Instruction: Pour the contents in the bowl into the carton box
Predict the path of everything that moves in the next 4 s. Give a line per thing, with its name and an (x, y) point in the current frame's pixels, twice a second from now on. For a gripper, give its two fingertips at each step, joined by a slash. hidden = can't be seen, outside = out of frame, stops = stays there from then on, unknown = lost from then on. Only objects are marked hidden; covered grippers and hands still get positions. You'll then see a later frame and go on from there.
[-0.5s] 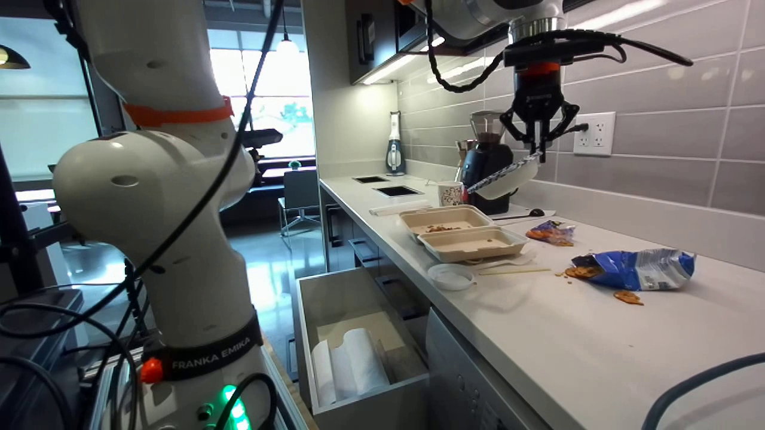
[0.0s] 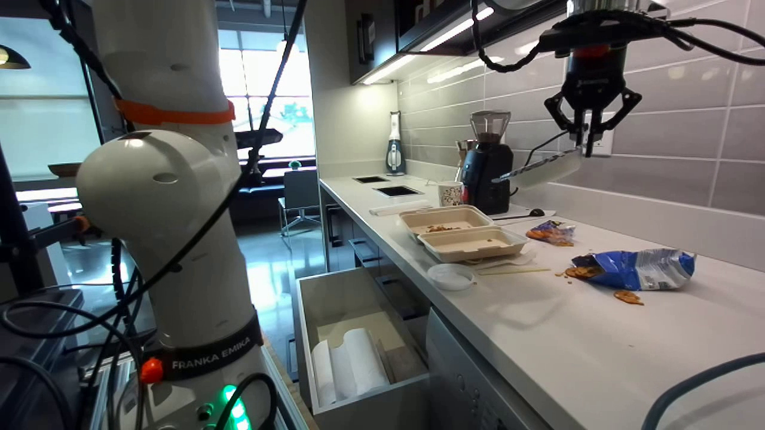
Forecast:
blue and white patterned bowl: (539, 168) (547, 195) (554, 221) (550, 245) (542, 268) (538, 284) (541, 292) stops
gripper: (589, 158)/(582, 157) (614, 180)/(606, 179) (606, 220)/(599, 219) (599, 245)/(592, 243) (589, 274)/(581, 271) (584, 292)/(577, 289) (610, 297)/(578, 284) (653, 266)/(581, 247) (648, 216)/(577, 210)

